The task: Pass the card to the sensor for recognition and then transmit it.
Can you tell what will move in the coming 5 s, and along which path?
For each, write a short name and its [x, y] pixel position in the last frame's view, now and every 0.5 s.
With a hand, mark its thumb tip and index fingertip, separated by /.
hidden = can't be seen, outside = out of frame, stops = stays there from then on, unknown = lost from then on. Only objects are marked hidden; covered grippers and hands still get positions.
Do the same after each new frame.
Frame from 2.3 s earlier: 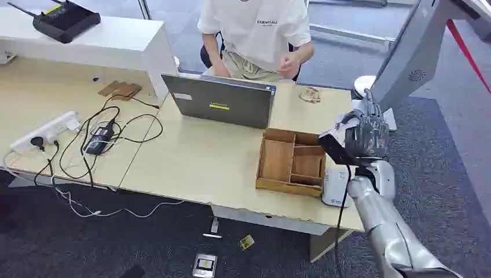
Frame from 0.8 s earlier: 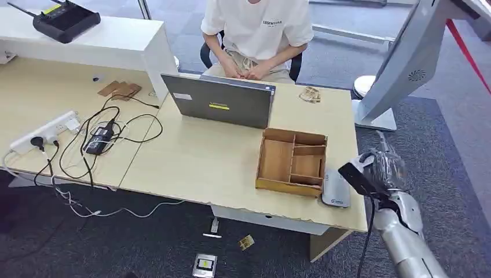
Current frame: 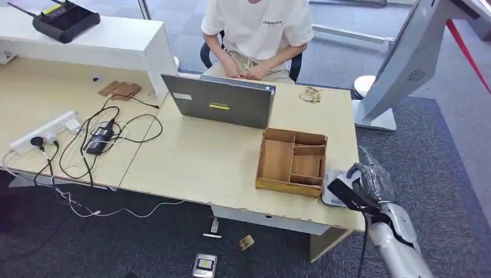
white ID card: [351, 177] [346, 181] [342, 185] [342, 156] [343, 128] [330, 109] [297, 103] [285, 99] [286, 95] stops
right robot hand: [348, 175]/[354, 167] [343, 179]/[348, 172] [337, 184]/[341, 176] [337, 155]/[342, 147] [338, 126]/[343, 119] [335, 111]/[339, 97] [326, 115]/[330, 87] [322, 128]/[330, 94] [319, 147]/[335, 113] [318, 164]/[332, 129] [313, 182]/[318, 144]
human hand on the right: [245, 73]/[246, 78] [246, 73]/[246, 78] [246, 73]/[246, 78] [273, 83]/[277, 91] [299, 94]/[307, 103] [309, 97]/[315, 107] [293, 90]/[290, 99] [285, 84]/[281, 93] [282, 79]/[284, 89] [268, 74]/[271, 83] [249, 72]/[246, 77]

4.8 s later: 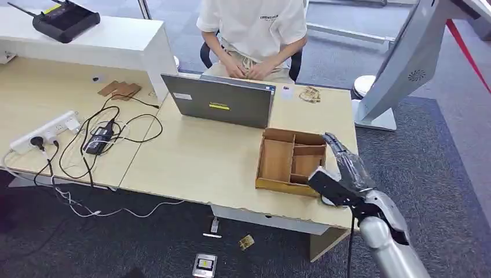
right robot hand: [318, 174]/[325, 136] [305, 194]/[308, 157] [308, 197]/[317, 154] [307, 199]/[315, 157] [304, 199]/[312, 158] [306, 196]/[313, 161] [311, 189]/[313, 170] [314, 185]/[313, 178] [315, 183]/[314, 176] [319, 175]/[320, 164] [331, 174]/[351, 134]

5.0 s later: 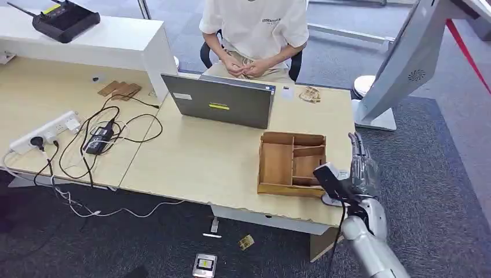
tan patterned card: [307, 186] [307, 186] [307, 186] [307, 186] [307, 186] [307, 186] [307, 186] [307, 186] [321, 160] [328, 125] [327, 99]
right robot hand: [331, 174]/[351, 134] [327, 166]/[357, 128] [304, 188]/[321, 142] [304, 194]/[314, 150] [304, 200]/[307, 158] [305, 198]/[307, 164] [308, 190]/[304, 182] [309, 188]/[300, 188] [327, 161]/[320, 157] [336, 126]/[330, 117] [333, 102]/[327, 92]
human hand on the right: [245, 67]/[243, 72] [245, 67]/[243, 72] [245, 67]/[244, 72] [245, 67]/[244, 72] [245, 67]/[243, 72] [245, 67]/[242, 72] [245, 67]/[243, 72] [245, 67]/[243, 72] [274, 74]/[274, 80] [295, 82]/[297, 91] [301, 87]/[305, 97]

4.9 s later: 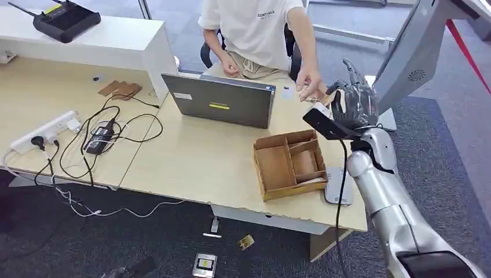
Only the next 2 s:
tan patterned card: [328, 99] [323, 97] [288, 80] [261, 76] [245, 73]
right robot hand: [334, 102]/[328, 92] [330, 99]/[326, 91] [319, 104]/[328, 71] [386, 78]/[424, 50] [426, 61]/[482, 37]
human hand on the right: [298, 87]/[302, 98] [312, 88]/[320, 94] [292, 74]/[293, 80] [265, 71]/[263, 78] [249, 69]/[245, 77]

